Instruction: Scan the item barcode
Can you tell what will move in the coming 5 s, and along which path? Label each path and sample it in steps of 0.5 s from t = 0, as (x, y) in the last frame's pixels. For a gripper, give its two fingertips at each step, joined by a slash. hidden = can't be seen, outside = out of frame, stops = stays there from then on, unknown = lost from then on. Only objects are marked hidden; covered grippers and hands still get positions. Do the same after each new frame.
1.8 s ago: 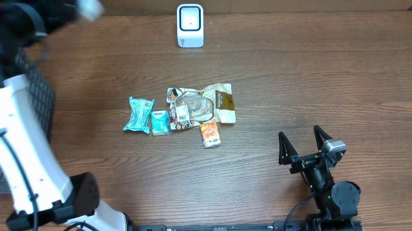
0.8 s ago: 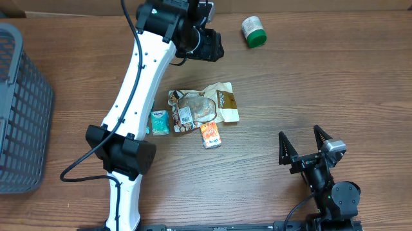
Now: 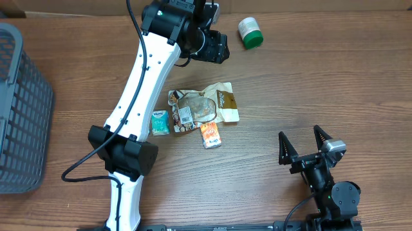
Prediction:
robot's left gripper: (202, 53)/(226, 56) (195, 50)/(228, 56) (161, 45)/(195, 49) (84, 58)/(118, 48) (88, 68)/(115, 60) (81, 71)/(112, 65) (67, 104)/(100, 92) stops
robot's right gripper: (283, 134)/(314, 127) (283, 134)/(314, 127) (283, 134)/(314, 127) (283, 134)/(314, 127) (283, 134)/(314, 127) (283, 133)/(315, 127) (275, 136)/(303, 130) (271, 87)/(299, 85) (253, 22)/(279, 21) (236, 23)/(259, 24) (236, 32)/(259, 36)

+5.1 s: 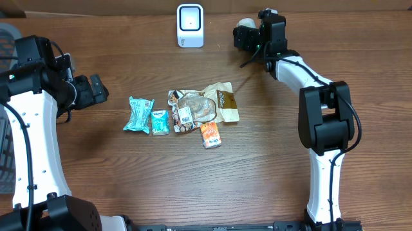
white jar with green lid: (248, 33) (247, 33) (248, 37) (257, 81) (256, 106) (258, 121) (253, 118) (253, 118) (253, 118) (254, 118) (246, 99)
robot's right gripper: (236, 32)/(260, 36) (240, 39)/(254, 42) (242, 42)/(255, 45) (256, 75)/(273, 79) (248, 110)/(266, 112) (248, 126)/(268, 128) (244, 108)/(274, 109) (240, 111)/(269, 104) (245, 115)/(270, 107) (249, 116)/(266, 111) (243, 106)/(259, 104)

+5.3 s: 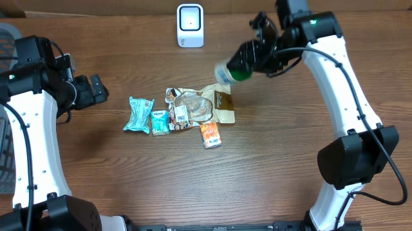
white jar with green lid: (232, 71) (216, 46) (214, 22) hidden hidden (191, 2) (186, 2) (195, 17) (259, 78) (314, 90) (316, 102)
robot's right gripper: (230, 66)/(244, 67) (225, 44)/(227, 44) (214, 38)/(227, 37) outside (195, 8)/outside (195, 16)/(201, 2) (185, 17)/(192, 3) (196, 17)/(215, 9) (257, 81)/(275, 78) (312, 83)/(328, 90) (313, 94)/(328, 102)

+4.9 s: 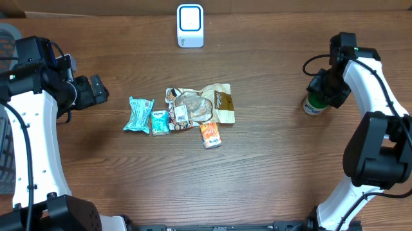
orange tissue pack: (210, 135) (210, 135) (210, 135) (210, 135) (210, 135) (209, 135) (206, 135) (211, 114) (222, 81) (233, 47) (221, 55)
robot's right gripper: (313, 94)/(328, 102) (315, 86)/(337, 98) (303, 77)/(324, 88) (233, 104)/(257, 109) (217, 133)/(233, 136) (216, 140)/(230, 143) (218, 140)/(218, 140) (206, 102)/(206, 102) (242, 49)/(242, 49) (251, 43)/(251, 43) (213, 68)/(213, 68)

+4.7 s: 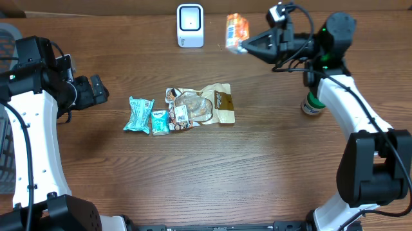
orange tissue pack: (237, 33) (210, 70) hidden hidden (187, 16) (189, 19) (186, 10) (242, 33) (293, 63) (313, 81) (325, 92)
robot's right gripper: (241, 47)/(241, 47) (203, 89)/(203, 89) (213, 41)/(213, 41) outside (198, 25)/(198, 25) (199, 21)/(199, 21) (200, 14)/(200, 14) (246, 43)/(246, 43) (317, 89)/(317, 89) (321, 90)/(340, 106) (280, 69)/(300, 80)

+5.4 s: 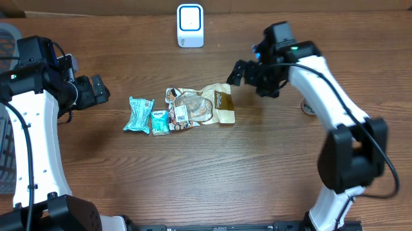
beige and brown snack pouch: (200, 107) (200, 107) (194, 107) (185, 108) (191, 94) (206, 57) (220, 32) (216, 8) hidden hidden (192, 1)
robot's right gripper: (230, 83)/(256, 91) (217, 97)/(240, 104) (201, 99)/(220, 107) (203, 110)/(203, 110) (207, 99)/(208, 99) (234, 64)/(234, 64) (252, 53)/(252, 53) (246, 26)/(246, 26) outside outside (202, 7)/(202, 7)

